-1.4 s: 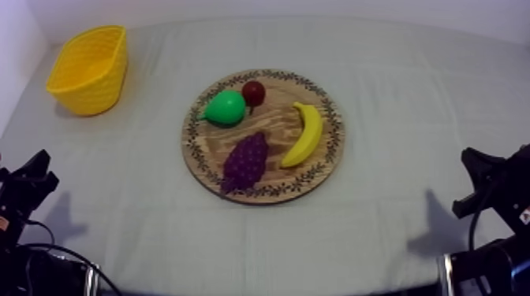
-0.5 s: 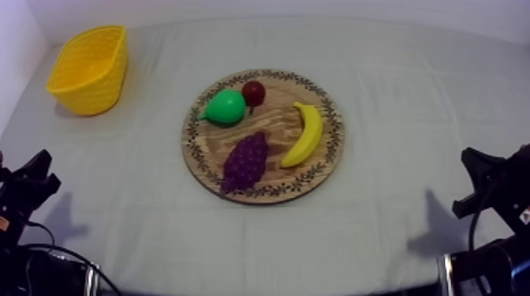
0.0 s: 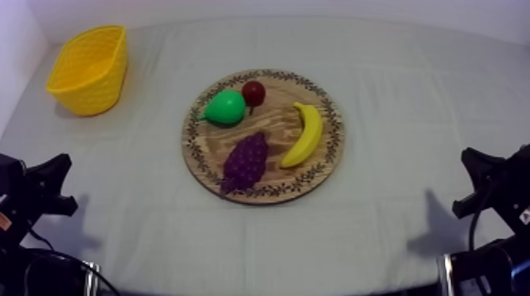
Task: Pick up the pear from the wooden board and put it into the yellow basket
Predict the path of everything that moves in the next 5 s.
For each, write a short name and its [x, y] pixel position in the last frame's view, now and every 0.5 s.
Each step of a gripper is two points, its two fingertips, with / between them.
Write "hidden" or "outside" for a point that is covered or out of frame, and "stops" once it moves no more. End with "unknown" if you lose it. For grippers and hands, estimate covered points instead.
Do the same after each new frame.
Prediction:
robot's left gripper: [68, 159]/[68, 159] [71, 145]/[71, 145] [84, 101]/[84, 101] [137, 58]/[137, 58] [201, 64]/[201, 64] [196, 62]/[196, 62] [199, 53]/[200, 71] [196, 55]/[209, 90] [208, 80]/[222, 116] [219, 95]/[234, 129] [217, 103]/[230, 129]

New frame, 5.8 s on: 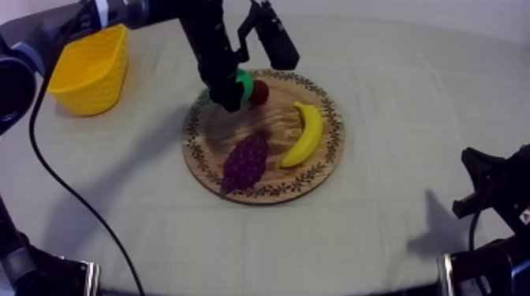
green toy pear: [233, 88] [208, 40] [166, 9] [98, 1] [50, 7] [55, 21] [71, 49] [82, 69] [84, 70] [91, 69] [90, 69]
robot's left gripper: [221, 88]/[234, 114] [205, 40]/[222, 67] [148, 9]/[175, 23] [89, 0]/[119, 1] [40, 17]/[67, 12] [46, 33]/[72, 27] [64, 61]/[87, 57] [70, 76]/[99, 73] [65, 73]/[101, 69] [59, 51]/[84, 48] [49, 41]/[64, 40]

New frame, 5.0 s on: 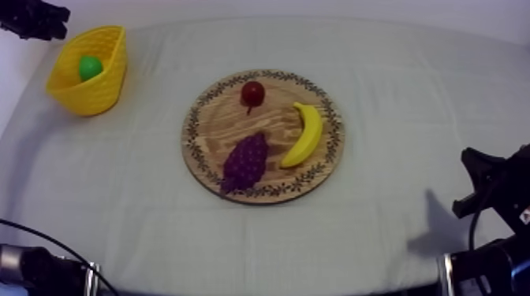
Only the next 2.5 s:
robot's left gripper: [49, 41]/[64, 40] [42, 53]/[50, 54] [35, 103]/[36, 103] [32, 135]/[32, 135] [45, 162]/[45, 162] [47, 165]/[47, 165]

